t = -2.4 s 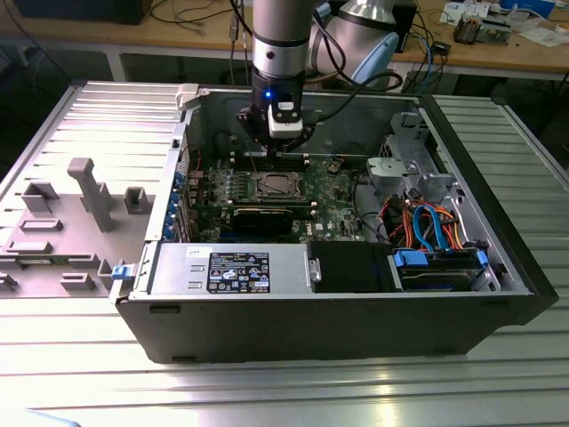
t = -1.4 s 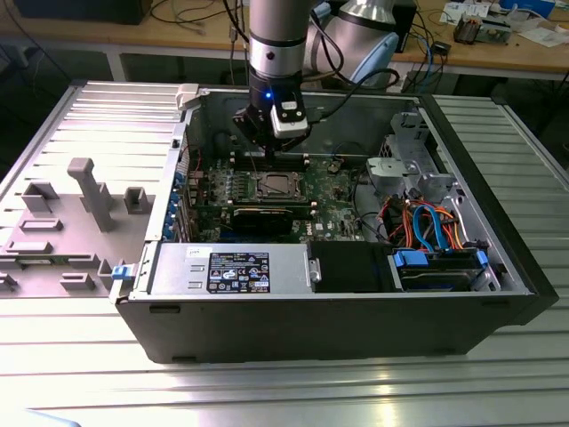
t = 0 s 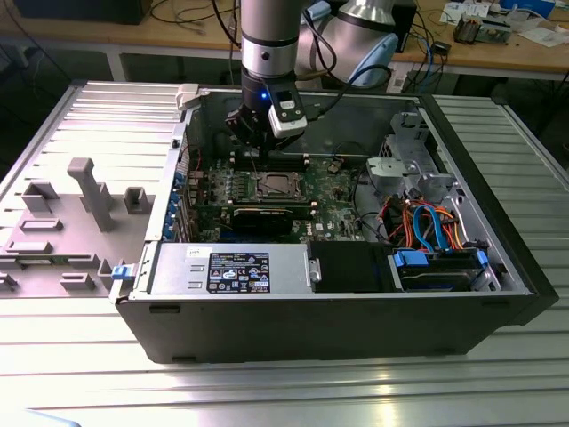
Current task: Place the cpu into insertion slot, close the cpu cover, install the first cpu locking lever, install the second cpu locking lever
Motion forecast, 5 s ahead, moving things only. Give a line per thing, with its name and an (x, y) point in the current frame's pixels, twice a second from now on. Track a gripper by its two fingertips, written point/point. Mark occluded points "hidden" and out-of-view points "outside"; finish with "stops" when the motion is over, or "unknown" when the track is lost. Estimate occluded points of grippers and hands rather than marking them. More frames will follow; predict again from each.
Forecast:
gripper: (263, 169)/(263, 169) (263, 169)/(263, 169) (261, 169)/(261, 169) (256, 169)/(256, 169) (254, 169)/(254, 169) (256, 169)/(255, 169) (255, 168)/(255, 168) (253, 168)/(252, 168) (247, 168)/(247, 168) (243, 168)/(243, 168) (241, 167)/(241, 166)

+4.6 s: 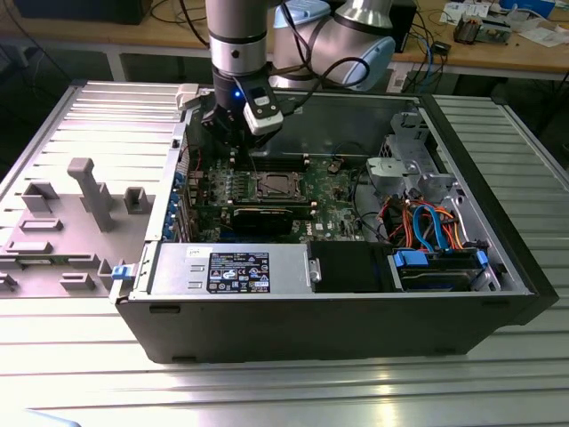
gripper: (243, 168)/(243, 168) (241, 166)/(240, 166) (240, 163)/(240, 162) (240, 161)/(240, 161) (241, 160)/(240, 160) (240, 157)/(240, 157) (242, 156)/(241, 156) (242, 156)/(241, 156) (243, 156)/(242, 156) (245, 156)/(245, 156) (248, 156)/(248, 156)

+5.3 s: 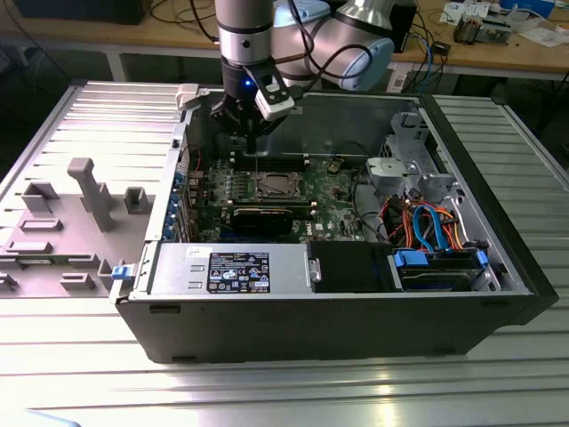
metal CPU locking lever: (257, 157) (266, 159) (273, 164) stops
gripper: (251, 156)/(251, 156) (257, 157)/(257, 157) (262, 157)/(262, 157) (264, 157)/(264, 157) stops

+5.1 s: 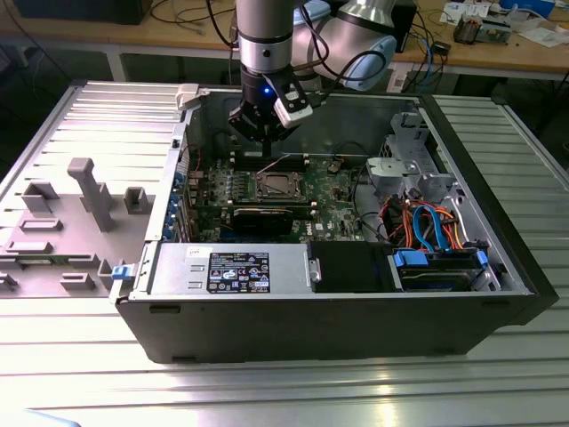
gripper: (266, 160)/(266, 160) (267, 161)/(267, 161) (269, 162)/(269, 162) (271, 163)/(271, 163) (273, 163)/(273, 163) (277, 165)/(276, 165) (281, 167)/(280, 167) (283, 168)/(283, 168) (285, 171)/(285, 171) stops

